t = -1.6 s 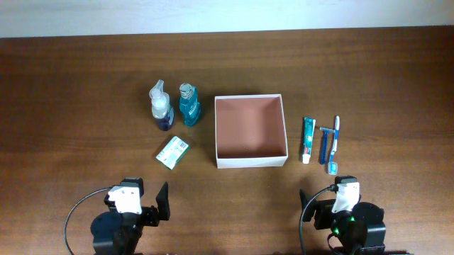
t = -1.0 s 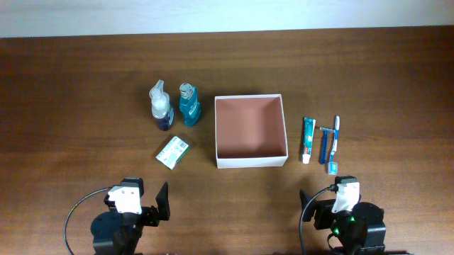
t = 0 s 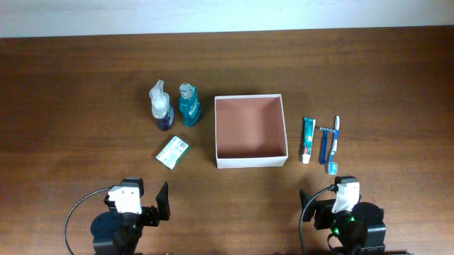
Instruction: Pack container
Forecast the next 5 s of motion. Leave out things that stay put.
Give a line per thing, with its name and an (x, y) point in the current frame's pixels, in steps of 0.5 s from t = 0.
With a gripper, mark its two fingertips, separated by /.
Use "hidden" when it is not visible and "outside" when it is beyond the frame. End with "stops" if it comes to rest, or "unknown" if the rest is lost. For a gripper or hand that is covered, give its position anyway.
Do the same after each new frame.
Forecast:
clear pump bottle with purple liquid: (162, 108) (162, 108) (162, 108) (162, 108) (162, 108) (162, 108) (162, 108) (162, 108) (161, 109) (179, 96) (216, 94)
robot's left gripper: (129, 184)/(164, 185) (129, 184)/(164, 185) (129, 184)/(164, 185) (129, 184)/(164, 185) (132, 178)/(166, 179) (115, 130)/(153, 126) (134, 93)/(168, 93) (140, 97)/(170, 101) (151, 104)/(165, 106) (139, 72)/(157, 74) (236, 82)/(252, 87)

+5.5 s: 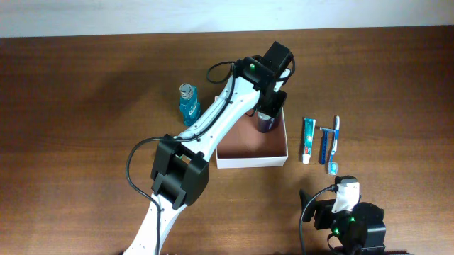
teal mouthwash bottle: (189, 106) (189, 106) (189, 108) (188, 110) (209, 109) (244, 106) (247, 112) stops
robot's left gripper: (262, 104)/(277, 111) (242, 89)/(277, 105) (158, 75)/(196, 83) (184, 98)/(198, 102) (194, 87)/(207, 89) (238, 98)/(251, 102) (233, 104)/(263, 113) (147, 52)/(193, 52) (61, 52)/(117, 41) (61, 52)/(117, 41) (117, 102)/(157, 98)
robot's right gripper: (301, 191)/(333, 187) (301, 191)/(333, 187) (301, 191)/(333, 187) (301, 191)/(333, 187) (301, 191)/(333, 187) (301, 191)/(333, 187) (301, 191)/(333, 187) (301, 191)/(333, 187) (301, 185)/(332, 180) (292, 184)/(320, 175) (294, 183)/(322, 175)

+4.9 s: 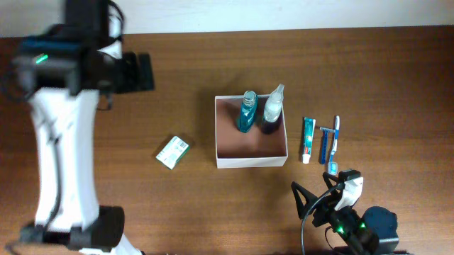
green and white soap box: (172, 152) (173, 153) (175, 159) (175, 148) (205, 110) (231, 121) (230, 125) stops
robot's left gripper: (102, 85)/(147, 79) (155, 136)/(174, 138) (166, 149)/(191, 156) (165, 142)/(182, 146) (206, 98)/(225, 102) (215, 101)/(246, 107) (157, 73)/(196, 72) (78, 61)/(133, 54) outside/(33, 147) outside/(53, 132) outside/(53, 131)
robot's right gripper: (294, 184)/(322, 175) (294, 183)/(322, 175) (294, 183)/(322, 175) (294, 183)/(322, 175) (294, 183)/(322, 175) (294, 183)/(322, 175) (294, 183)/(322, 175) (294, 181)/(321, 173) (291, 185)/(319, 176) (297, 156)/(329, 158) (293, 148)/(315, 155)

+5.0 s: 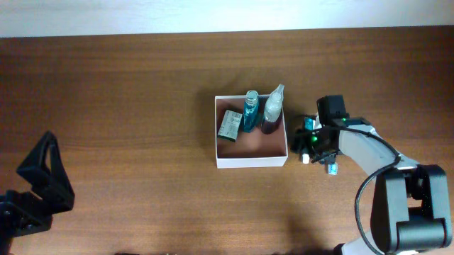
teal toothpaste tube: (308, 140) (296, 134) (283, 129) (243, 133) (250, 149) (253, 156) stops
robot's right gripper: (293, 148)/(315, 155) (309, 153)/(309, 153) (307, 134)/(307, 134) (254, 142)/(254, 142) (259, 154)/(263, 141) (301, 124)/(325, 123) (311, 139)/(330, 144) (311, 142)/(325, 147) (312, 143)/(325, 147) (316, 133)/(335, 139) (317, 149)/(329, 152)

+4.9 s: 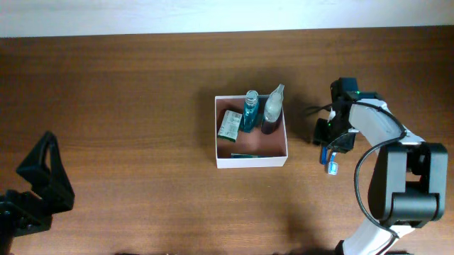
blue razor: (325, 145) (327, 131) (281, 134) (249, 143) (256, 149) stops
blue and white toothbrush: (337, 147) (337, 147) hidden (337, 147) (337, 147) (337, 147) (337, 147) (338, 147) (329, 122) (263, 127) (248, 136)
robot's right gripper: (316, 145)/(331, 149) (324, 155)/(324, 155) (284, 130)/(284, 130) (254, 146)/(254, 146) (249, 150)/(266, 120) (313, 100)/(336, 101) (322, 139)/(342, 146) (334, 152)/(339, 154) (332, 136)/(332, 136) (261, 136)/(261, 136) (252, 152)/(263, 121)

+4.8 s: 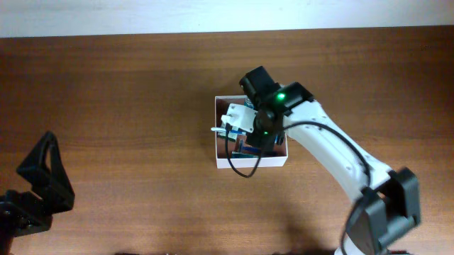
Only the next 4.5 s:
robot's left gripper: outside/(53, 131) outside/(53, 131) outside/(53, 131) outside/(53, 131) outside/(53, 131) outside/(53, 131) outside/(53, 131) outside/(53, 131) outside/(63, 129) (93, 168)/(133, 158)
robot's right gripper: (253, 138)/(253, 136) (241, 135)/(266, 106) (264, 122)/(287, 106) (367, 101)/(406, 92) (349, 166)/(386, 163) (313, 175)/(349, 169) stops

